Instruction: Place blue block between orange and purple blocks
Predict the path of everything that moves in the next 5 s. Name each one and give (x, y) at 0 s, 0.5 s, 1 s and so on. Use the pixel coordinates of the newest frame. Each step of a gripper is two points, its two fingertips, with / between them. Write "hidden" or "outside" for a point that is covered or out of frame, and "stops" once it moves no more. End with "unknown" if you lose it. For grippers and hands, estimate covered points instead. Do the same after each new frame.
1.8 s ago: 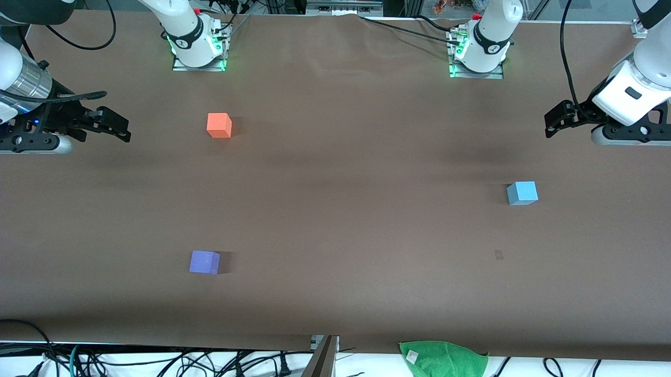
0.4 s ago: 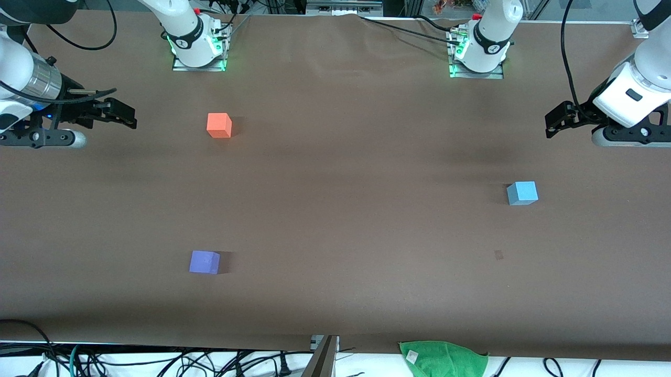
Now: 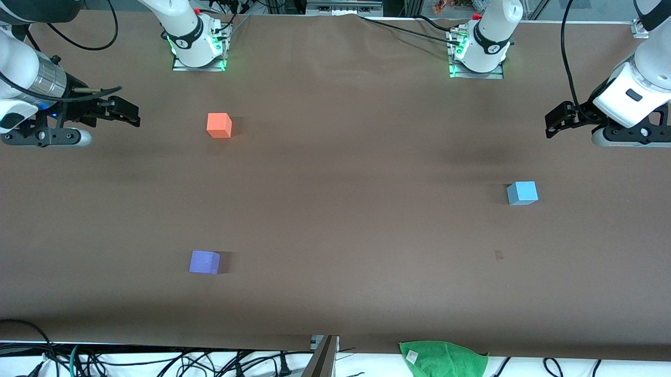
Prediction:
light blue block: (522, 193) (522, 193) (522, 193) (522, 193) (522, 193) (522, 193) (522, 193) (522, 193) (514, 190) (465, 179) hidden
robot's left gripper: (549, 134)/(592, 134) (552, 134)/(595, 134) (554, 136)/(597, 136) (538, 145)/(578, 145) (527, 195)/(560, 193) (514, 197)/(542, 195) (512, 197)/(541, 196) (510, 193)/(538, 192) (509, 192)/(526, 191) (468, 182)/(487, 182) (377, 171)/(395, 172)
robot's right gripper: (97, 123)/(137, 123) (97, 128)/(136, 128) (90, 144)/(131, 143) (89, 144)/(130, 144) stops

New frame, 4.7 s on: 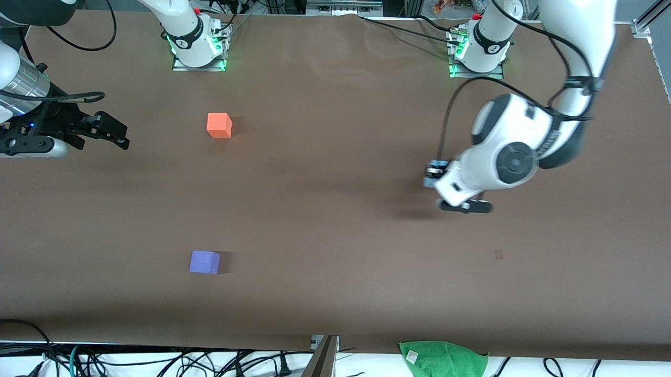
light blue block: (437, 174) hidden hidden hidden (351, 183) (351, 183) (351, 183) hidden hidden hidden hidden
robot's left gripper: (431, 174)/(449, 176) (353, 175)/(370, 175) (342, 178)/(359, 178) (338, 183)/(366, 182) (382, 183)/(414, 177) (478, 192)/(514, 185) (548, 164)/(590, 166) (570, 120)/(615, 120) (554, 113)/(596, 115) stops
robot's right gripper: (85, 145)/(125, 145) (85, 146)/(125, 146) (88, 146)/(128, 146) (114, 164)/(151, 164) (149, 170)/(184, 168) (239, 188)/(270, 189) (324, 198)/(352, 200) (339, 192)/(368, 192) (334, 186)/(361, 187) (338, 188)/(354, 188) (288, 207)/(305, 206)

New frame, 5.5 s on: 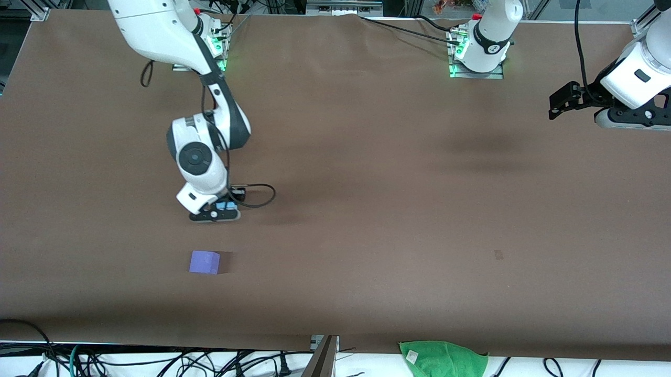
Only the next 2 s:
light blue block: (223, 200) (211, 194) stops
robot's right gripper: (217, 203)/(234, 202) (202, 196)/(220, 196) (189, 195)/(219, 195) (163, 164)/(198, 164) (123, 140)/(159, 141)

